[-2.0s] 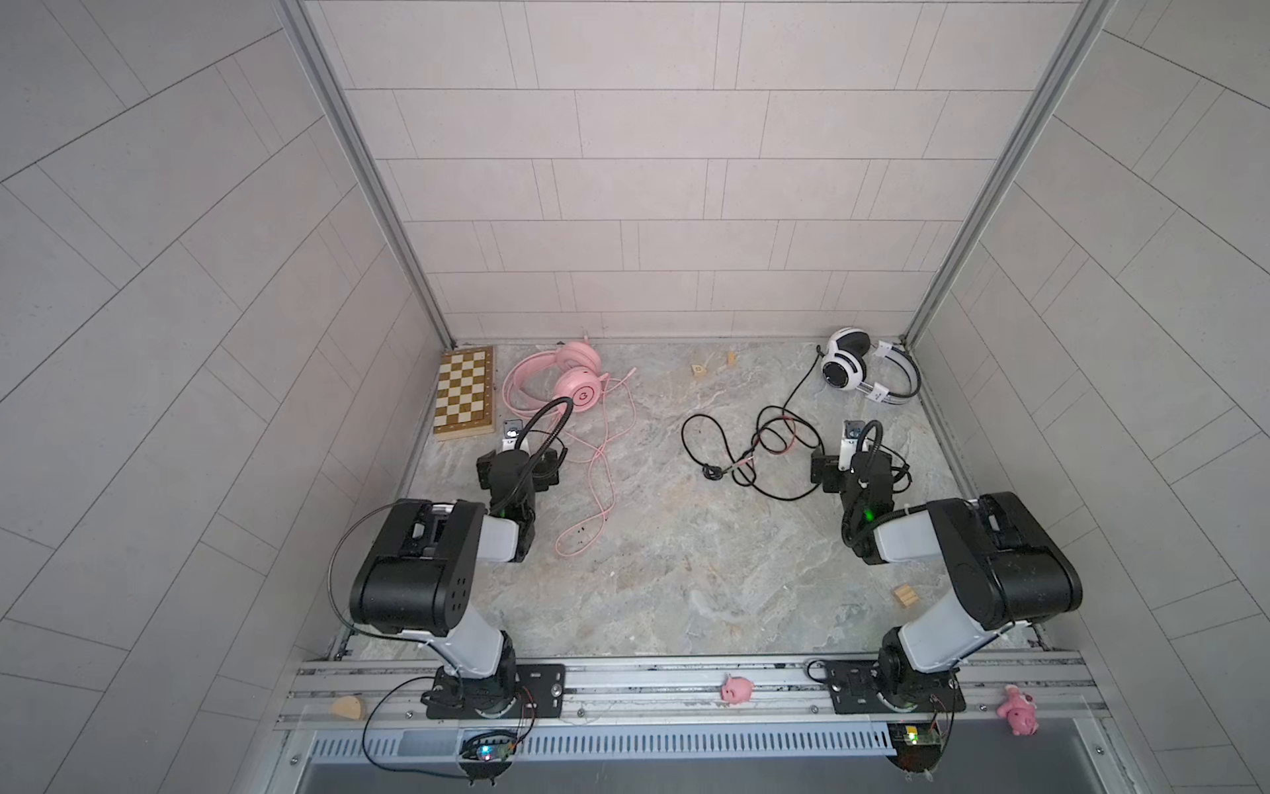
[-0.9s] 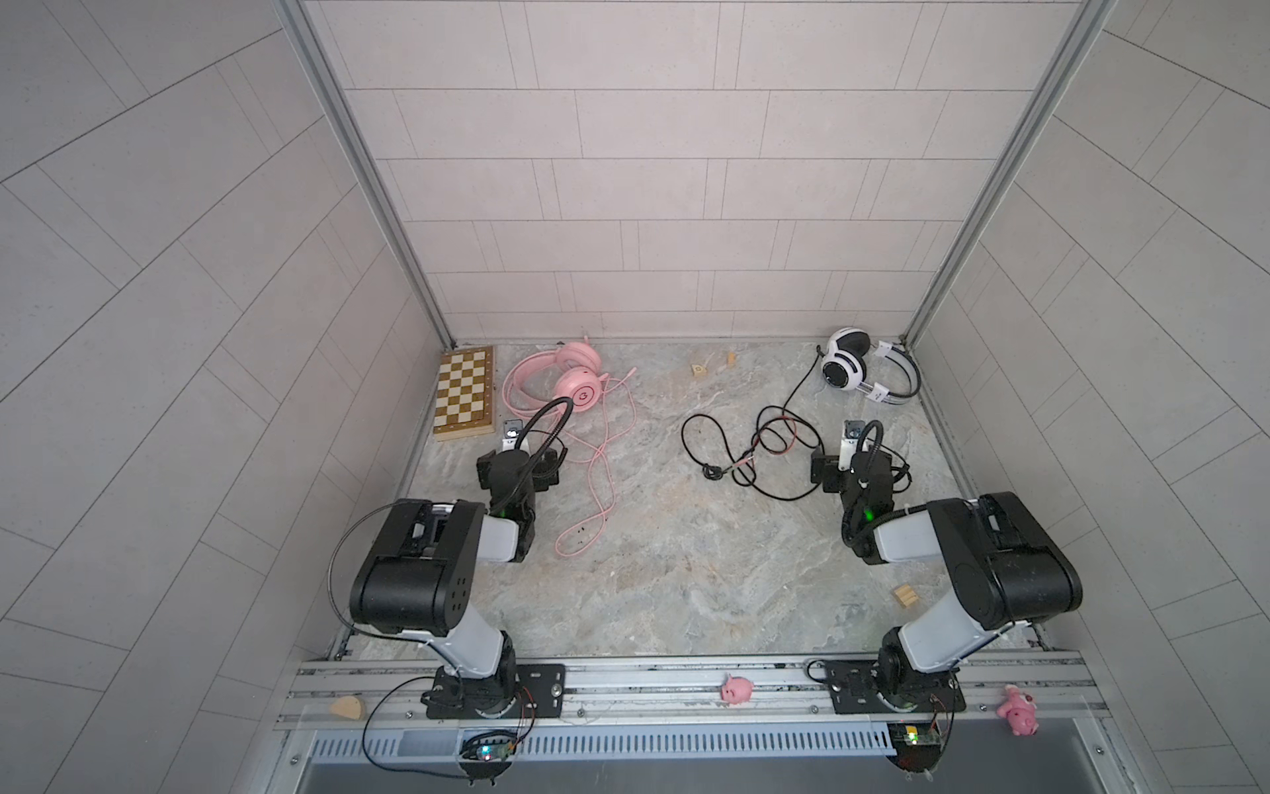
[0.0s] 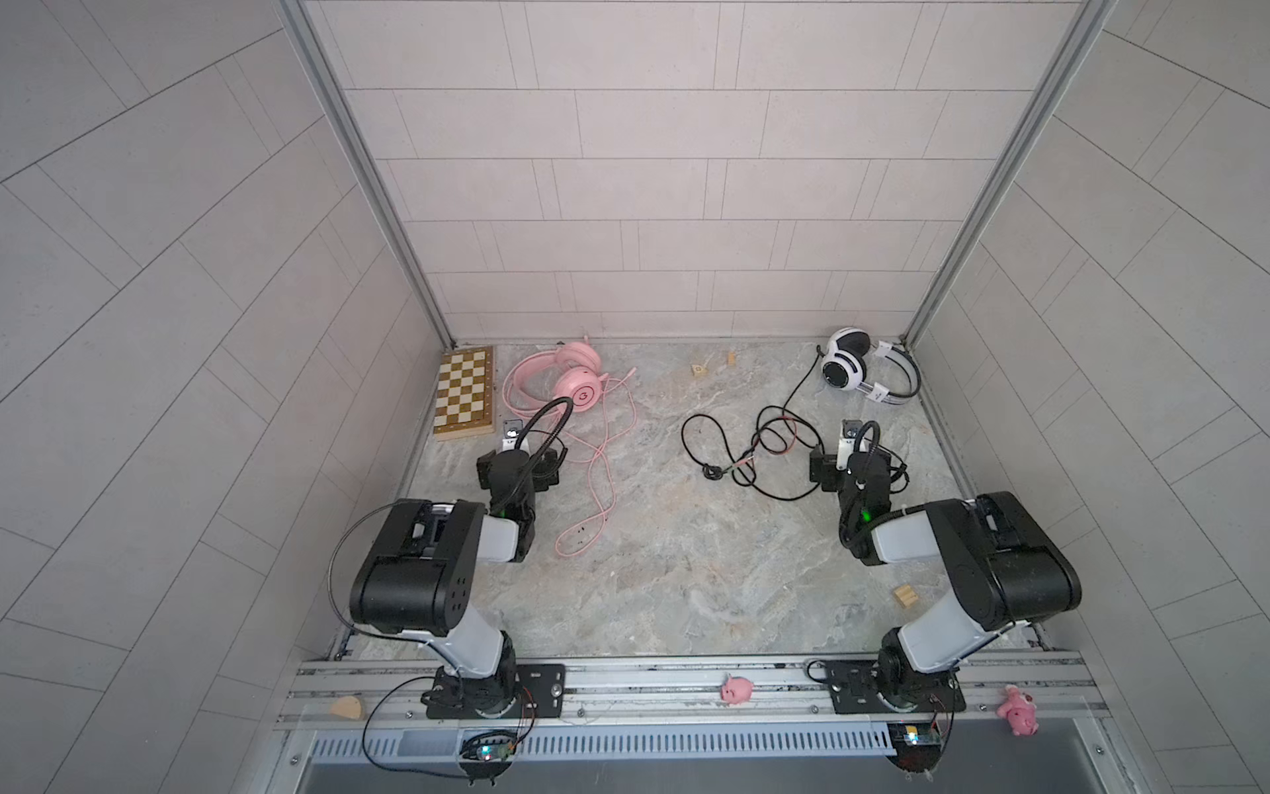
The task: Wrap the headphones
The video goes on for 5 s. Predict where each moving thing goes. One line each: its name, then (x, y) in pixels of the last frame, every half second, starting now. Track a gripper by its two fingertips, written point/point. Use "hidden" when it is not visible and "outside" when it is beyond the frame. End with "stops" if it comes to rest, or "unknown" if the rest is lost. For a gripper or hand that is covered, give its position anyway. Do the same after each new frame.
white and black wired headphones: (865, 365) (865, 365) (865, 365) (865, 365) (865, 365) (865, 365) (865, 365) (865, 365) (859, 372) (875, 361) (824, 389)
left gripper: (488, 459)/(560, 455) (506, 450)/(561, 456) (532, 438)/(564, 457) (568, 434)/(579, 464) (629, 456)/(630, 485) stops
right gripper: (816, 459)/(889, 463) (822, 444)/(886, 449) (832, 421)/(882, 429) (847, 400)/(884, 407) (875, 383)/(902, 375) (877, 386)/(884, 359) (870, 392)/(874, 362) (872, 396)/(876, 371) (875, 405)/(879, 384) (891, 387)/(897, 369) (855, 411)/(865, 393)

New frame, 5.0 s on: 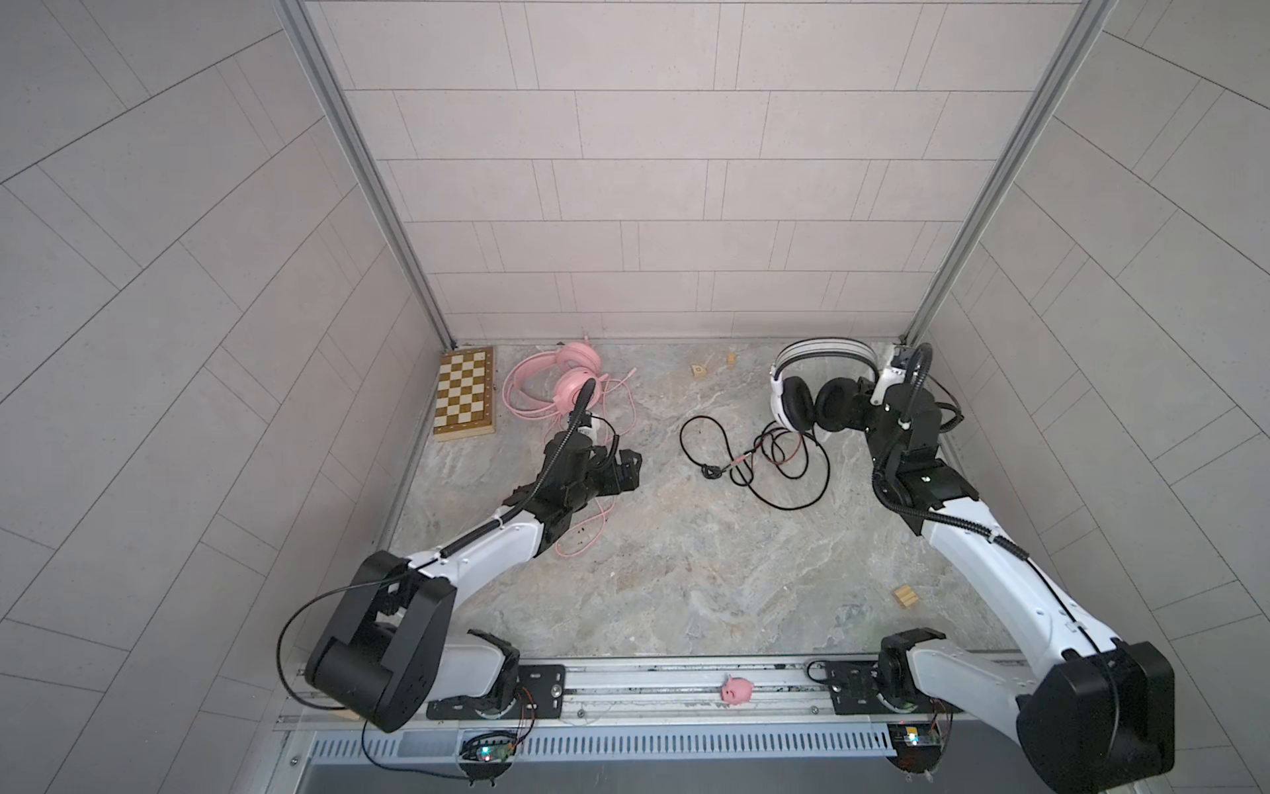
white and black wired headphones: (823, 389) (764, 435) (708, 443) (678, 467) (661, 477) (652, 494) (661, 495) (637, 424) (597, 334) (578, 310) (564, 296)
left gripper: (637, 455)/(635, 486) (663, 470)/(653, 504) (642, 473)/(635, 513) (627, 472)/(623, 511) (611, 467)/(614, 503) (602, 473)/(606, 506) (613, 466)/(616, 498) (586, 400)/(590, 430) (538, 317)/(546, 339) (528, 307)/(535, 326) (524, 308)/(529, 324)
right gripper: (855, 411)/(865, 393) (796, 443)/(802, 423) (729, 448)/(740, 434) (695, 463)/(710, 453) (672, 473)/(689, 465) (664, 481)/(685, 472) (680, 472)/(704, 460) (707, 439)/(731, 442) (720, 419)/(744, 444) (696, 449)/(719, 472) (667, 485)/(687, 504)

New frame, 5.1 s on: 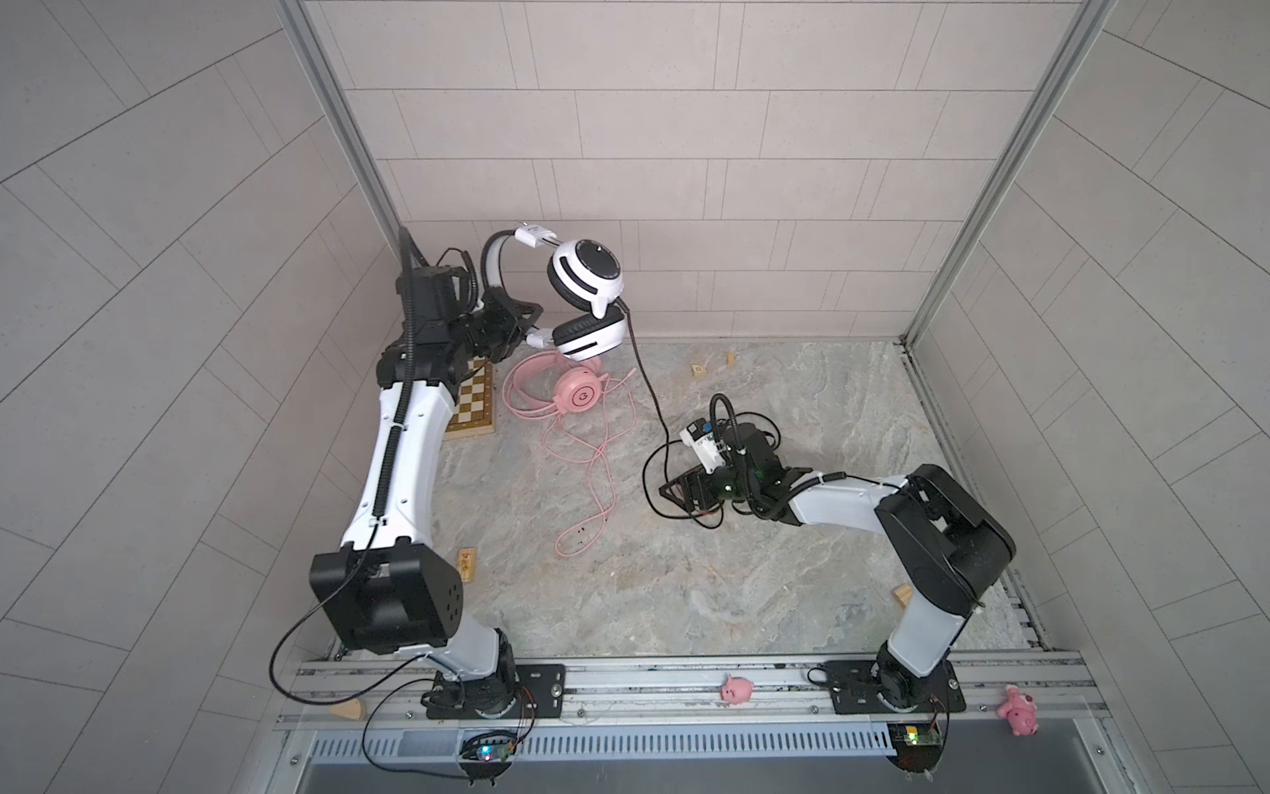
white and black wired headphones: (562, 294) (532, 294) (502, 294) (578, 347) (591, 371) (579, 374) (541, 363) (544, 361) (547, 362) (549, 363) (603, 389)
left gripper: (524, 308)/(528, 324) (493, 315)/(497, 331) (462, 322)/(466, 339) (527, 349)/(533, 368) (540, 366)/(546, 386) (529, 370)/(535, 390) (496, 367)/(500, 385) (502, 366)/(506, 383) (504, 367)/(508, 385) (506, 369)/(510, 387) (552, 379)/(554, 399)
right gripper: (663, 490)/(683, 508) (677, 480)/(695, 499) (690, 470)/(707, 490) (741, 457)/(754, 474) (779, 468)/(791, 482) (780, 472)/(792, 486) (747, 516)/(760, 532) (706, 509)/(720, 521) (714, 505)/(727, 518) (723, 501)/(735, 515) (756, 474)/(770, 488)

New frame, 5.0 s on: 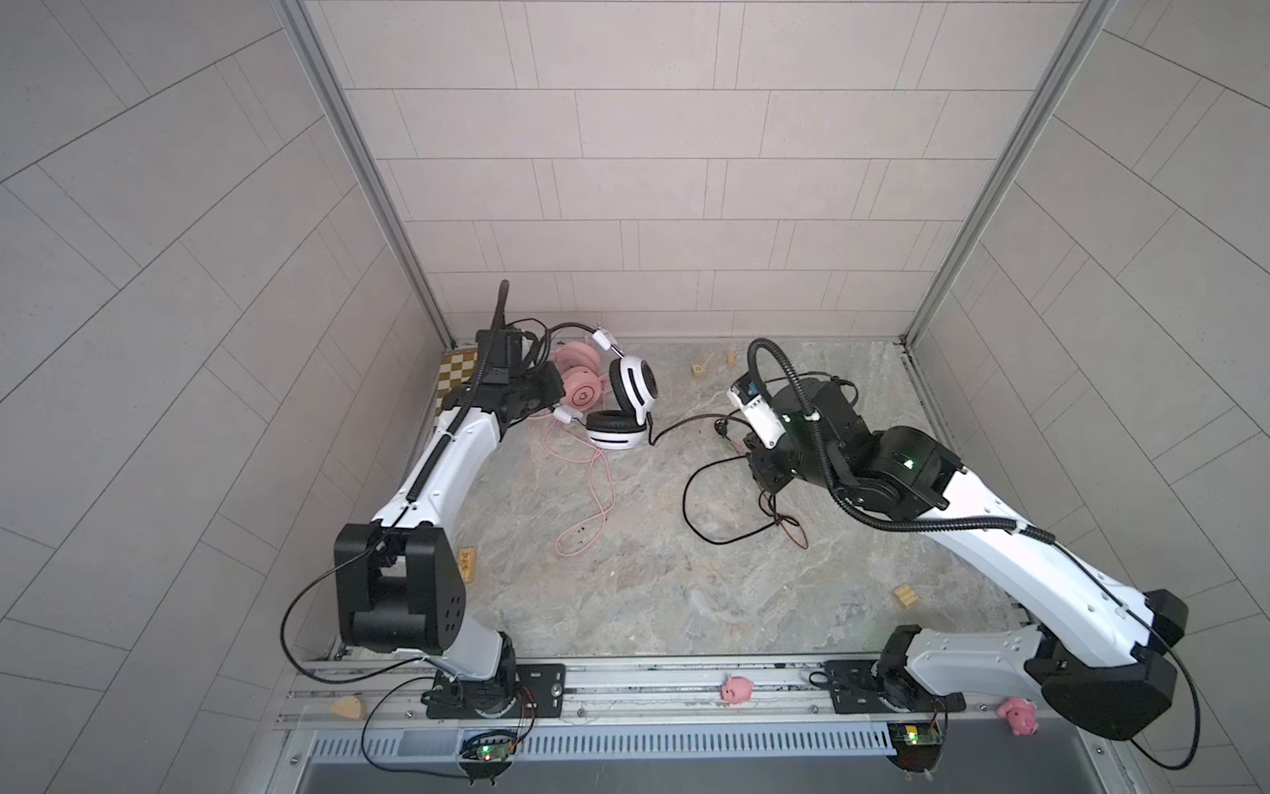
white and black wired headphones: (603, 389) (671, 435) (697, 454) (709, 461) (710, 462) (707, 469) (708, 469) (709, 461) (709, 452) (710, 443) (671, 410)
left gripper: (552, 379)/(554, 399) (629, 399)/(627, 421) (658, 410)/(654, 434) (669, 413)/(665, 437) (670, 415)/(664, 437) (669, 418)/(661, 439) (671, 420)/(663, 441) (673, 414)/(665, 436) (675, 411)/(669, 430) (676, 408)/(672, 424) (638, 397)/(635, 413)
right gripper: (756, 474)/(770, 488) (744, 464)/(758, 478) (786, 434)/(795, 448) (795, 418)/(803, 432) (761, 395)/(770, 411) (732, 420)/(741, 437) (760, 420)/(768, 436) (777, 408)/(785, 426) (740, 415)/(750, 434) (704, 421)/(715, 441) (667, 452)/(680, 470)

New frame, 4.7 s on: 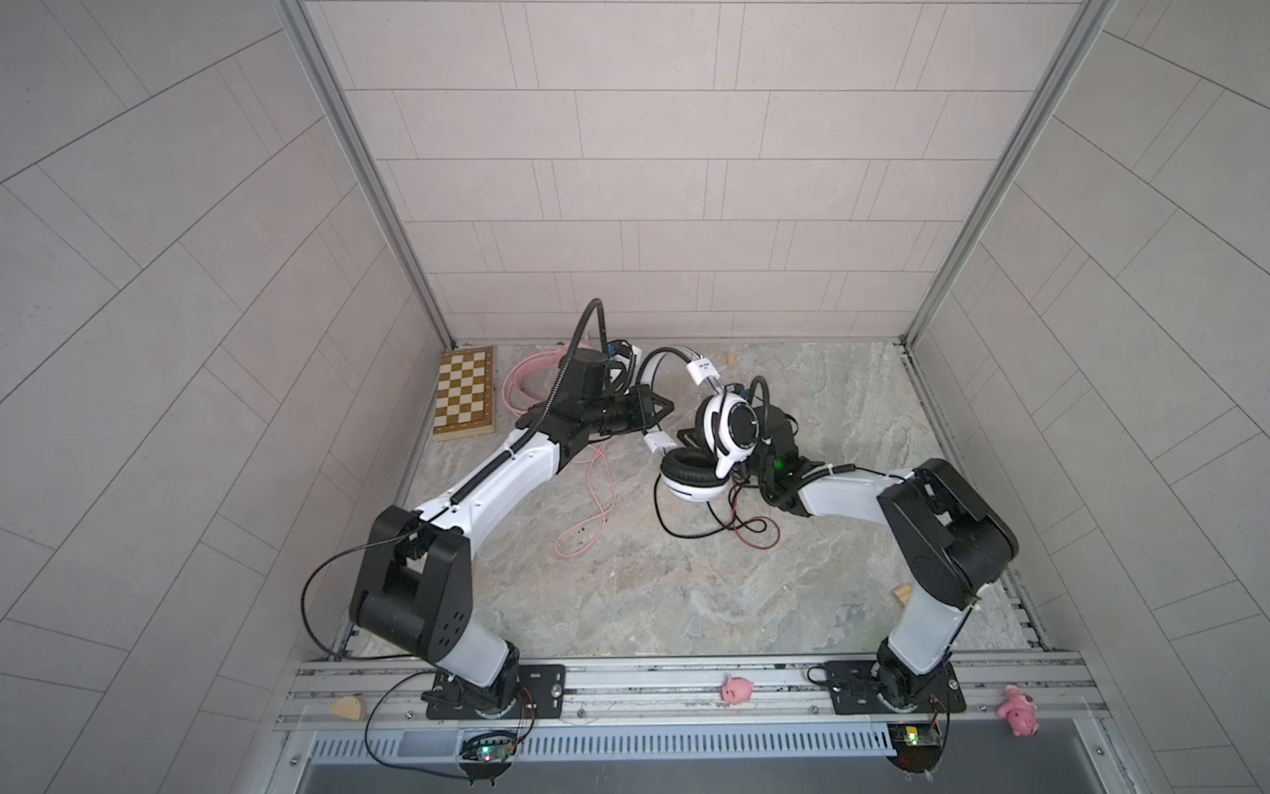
white and black wired headphones: (698, 427) (653, 399) (615, 379) (613, 387) (645, 415) (661, 394) (678, 374) (703, 387) (725, 419) (708, 440) (701, 448)
left gripper: (665, 401)/(661, 417) (620, 394)/(618, 410) (580, 392)/(581, 407) (574, 399)/(574, 415) (601, 409)/(601, 427) (610, 382)/(612, 402) (619, 356)/(623, 377) (643, 357)/(645, 381) (667, 377)/(667, 403) (647, 395)/(646, 424) (638, 401)/(636, 432)
right gripper: (683, 433)/(696, 451) (656, 465)/(669, 484) (629, 495)/(642, 514) (601, 532)/(617, 548) (639, 484)/(651, 500) (680, 493)/(696, 514) (722, 501)/(740, 528) (752, 485)/(766, 508) (764, 456)/(771, 472) (729, 478)/(742, 494) (698, 529)/(714, 540)

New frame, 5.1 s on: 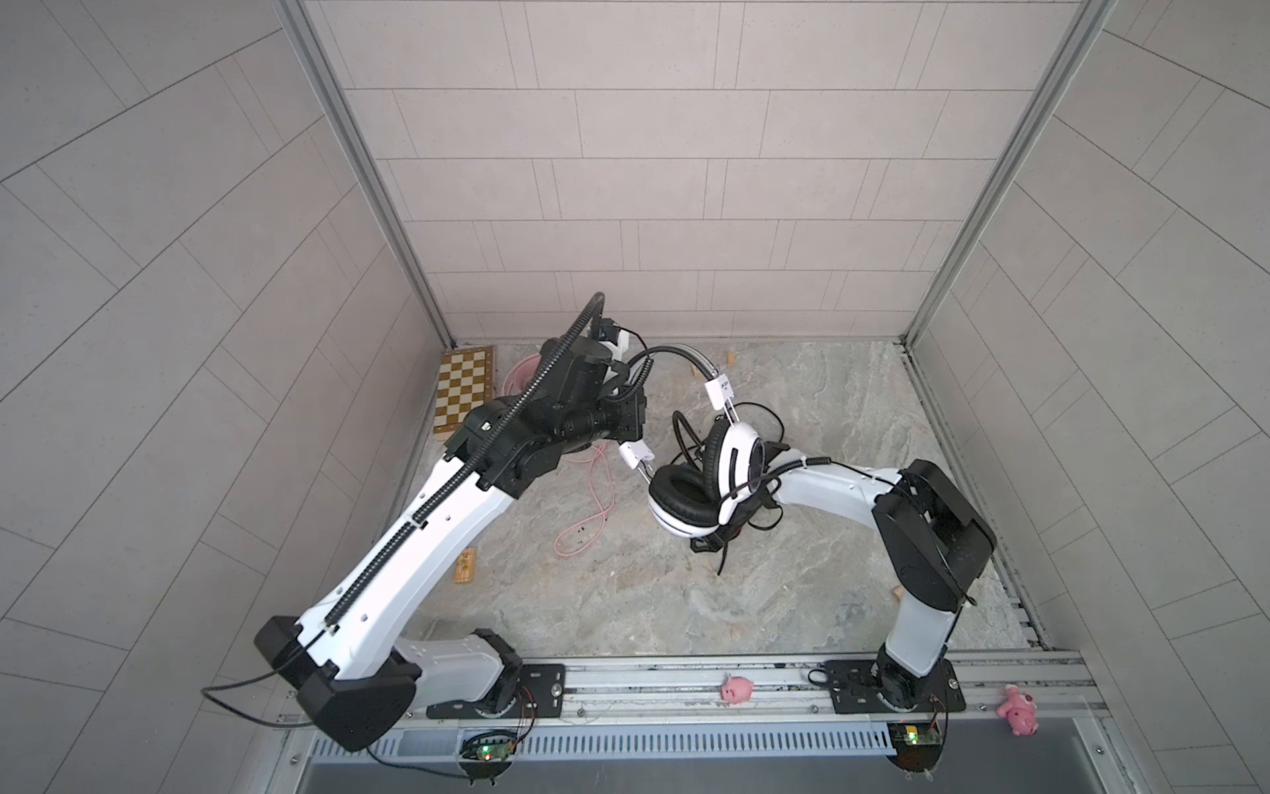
white and black wired headphones: (701, 449) (670, 433) (637, 417) (570, 380) (606, 387) (614, 387) (617, 380) (616, 374) (645, 418) (685, 470) (690, 415)
left gripper: (637, 401)/(635, 433) (607, 398)/(608, 426) (575, 395)/(579, 418) (509, 383)/(516, 403) (547, 383)/(551, 403) (558, 382)/(563, 401) (563, 378)/(567, 398) (565, 378)/(568, 398) (594, 402)/(594, 424) (641, 433)/(635, 457) (649, 395)/(643, 415)
right gripper: (693, 540)/(708, 550) (712, 520)/(727, 533) (745, 494)/(757, 510) (903, 447)/(907, 463) (860, 448)/(865, 467) (751, 476)/(773, 504) (734, 509)/(756, 537) (733, 520)/(751, 548) (760, 473)/(773, 496) (770, 433)/(778, 453) (742, 468)/(750, 488)

